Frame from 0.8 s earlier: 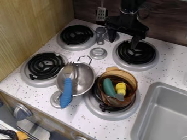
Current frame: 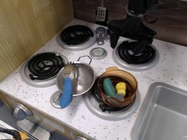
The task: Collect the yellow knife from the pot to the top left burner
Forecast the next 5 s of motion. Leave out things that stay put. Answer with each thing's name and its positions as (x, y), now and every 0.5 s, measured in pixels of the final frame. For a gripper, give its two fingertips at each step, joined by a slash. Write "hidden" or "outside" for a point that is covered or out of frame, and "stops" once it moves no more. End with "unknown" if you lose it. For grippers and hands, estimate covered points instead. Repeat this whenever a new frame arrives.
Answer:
yellow-handled knife: (121, 91) (121, 91) (121, 91) (121, 91) (121, 91) (122, 91) (124, 91) (117, 87) (116, 86) (118, 80) (115, 73)
amber transparent pot: (117, 87) (117, 87) (117, 87) (117, 87) (117, 87) (119, 87) (121, 89) stops
green toy cucumber: (109, 88) (109, 88) (109, 88) (109, 88) (109, 88) (111, 87) (114, 89) stops
black robot gripper: (113, 48)/(136, 54) (113, 58)/(137, 63) (112, 67)/(138, 73) (112, 76)/(139, 81) (112, 80)/(138, 85) (112, 85)/(139, 89) (106, 92)/(132, 96) (108, 93)/(125, 98) (108, 92)/(120, 97) (110, 89)/(123, 92) (107, 82)/(120, 85)

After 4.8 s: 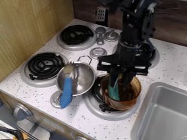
yellow-handled knife: (120, 77) (108, 66) (96, 55) (83, 45) (74, 40) (72, 43) (69, 47) stops
black robot gripper: (112, 87)/(124, 89) (100, 76)/(112, 78) (88, 64)/(101, 68) (75, 55)/(86, 58) (65, 49)/(77, 53) (62, 50)/(75, 55) (59, 51)/(72, 56) (60, 49)/(75, 54) (63, 46)/(80, 50) (69, 43)/(88, 47) (86, 44)/(107, 49)

